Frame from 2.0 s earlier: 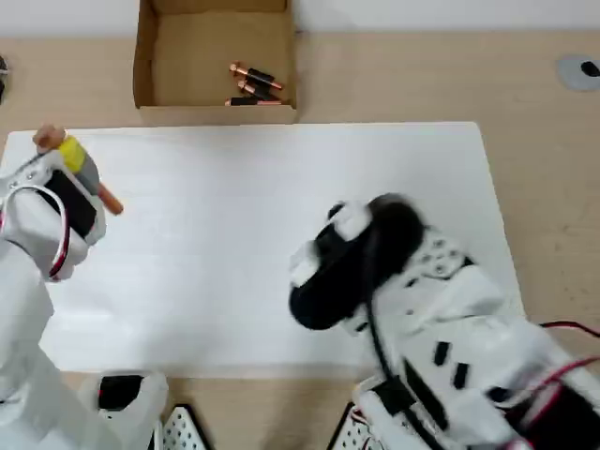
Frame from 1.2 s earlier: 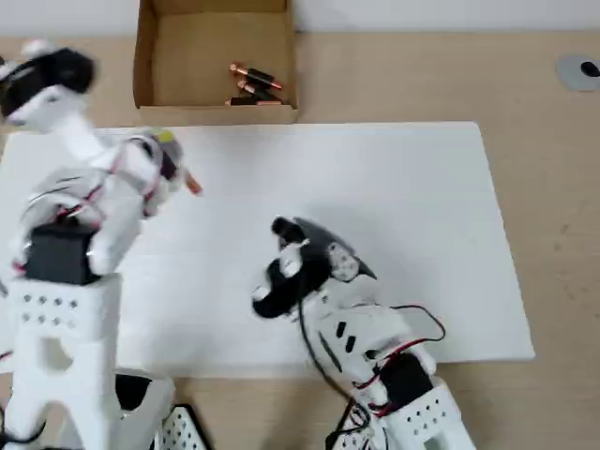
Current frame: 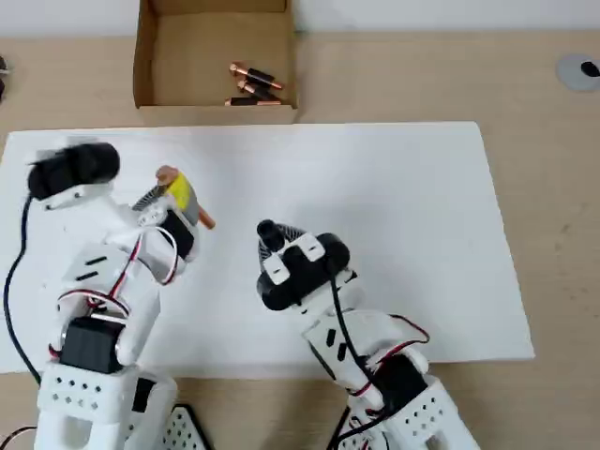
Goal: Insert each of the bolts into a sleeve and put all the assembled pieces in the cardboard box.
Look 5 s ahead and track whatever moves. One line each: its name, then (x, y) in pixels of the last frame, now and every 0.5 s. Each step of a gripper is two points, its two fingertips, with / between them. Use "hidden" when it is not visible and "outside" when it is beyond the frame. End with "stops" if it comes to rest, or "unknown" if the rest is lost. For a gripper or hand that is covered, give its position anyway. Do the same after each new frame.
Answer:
copper bolt: (188, 199) (216, 202) (238, 205) (242, 207) (245, 212) (246, 210) (247, 208) (249, 205) (249, 210) (252, 219) (259, 236)
left gripper: (167, 185)/(179, 174) (196, 186)/(210, 179) (219, 188)/(236, 182) (221, 189)/(241, 184) (226, 192)/(246, 188) (227, 191)/(247, 187) (228, 188)/(248, 185) (229, 186)/(250, 183) (230, 192)/(249, 189) (234, 202)/(252, 198) (241, 221)/(260, 218)

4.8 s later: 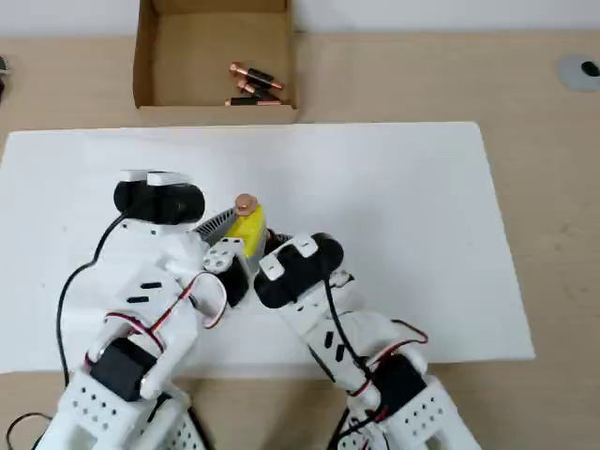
copper bolt: (257, 227) (262, 250) (274, 256) (271, 259) (290, 247) hidden hidden hidden hidden hidden hidden
black sleeve: (270, 243) (269, 248) (272, 251) (269, 255) (288, 244) hidden hidden hidden hidden hidden hidden
left gripper: (239, 210)/(258, 206) (245, 238)/(263, 235) (226, 262)/(262, 264) (130, 234)/(162, 221) (113, 247)/(126, 237) stops
right gripper: (261, 250)/(278, 234) (260, 254)/(276, 238) (261, 252)/(279, 235) (259, 255)/(277, 236) (282, 244)/(298, 225) (275, 200)/(291, 184) (269, 133)/(284, 119) (254, 86)/(270, 71) (245, 81)/(258, 66) (242, 90)/(252, 73) (241, 95)/(247, 77)

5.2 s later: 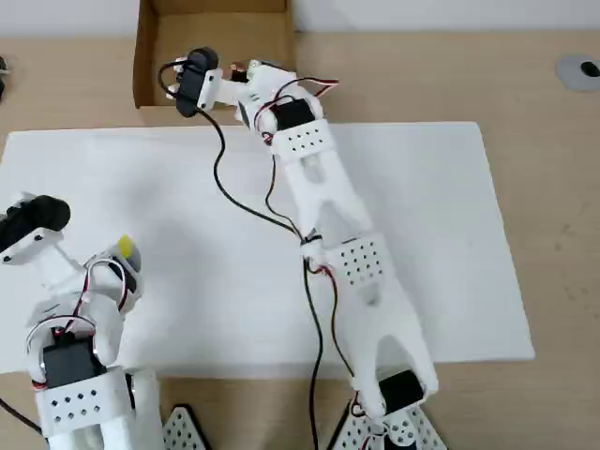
left gripper: (114, 247)/(126, 237) (114, 247)/(126, 237) (114, 247)/(125, 237) (113, 247)/(125, 236) (113, 247)/(125, 236) (113, 247)/(125, 236) (113, 247)/(125, 236) (113, 247)/(125, 236) (111, 251)/(125, 240) (108, 258)/(125, 247) (102, 269)/(121, 260)
right gripper: (241, 95)/(247, 76) (247, 89)/(265, 43) (273, 64)/(301, 25) (305, 52)/(343, 30) (302, 52)/(337, 31) (310, 52)/(341, 32) (358, 51)/(380, 34) (406, 49)/(420, 37) (412, 108)/(434, 97) (389, 207)/(431, 196) (373, 253)/(423, 240)

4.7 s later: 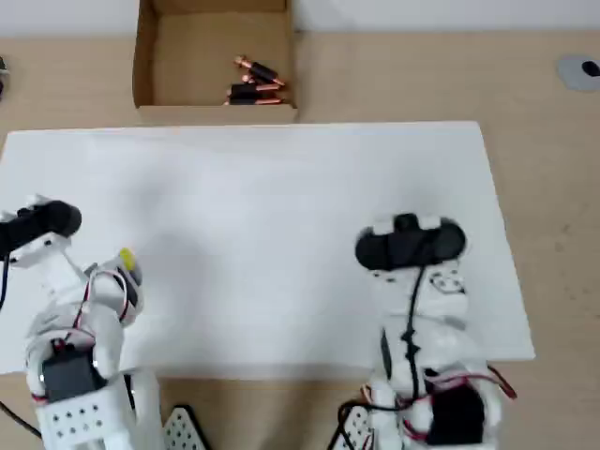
left gripper: (107, 261)/(126, 249) (99, 274)/(118, 267) (106, 285)/(123, 281) (122, 294)/(135, 291) (127, 298)/(141, 294) stops
right gripper: (380, 247)/(430, 235) (368, 258)/(418, 243) (364, 263)/(403, 249) (366, 264)/(388, 255) stops

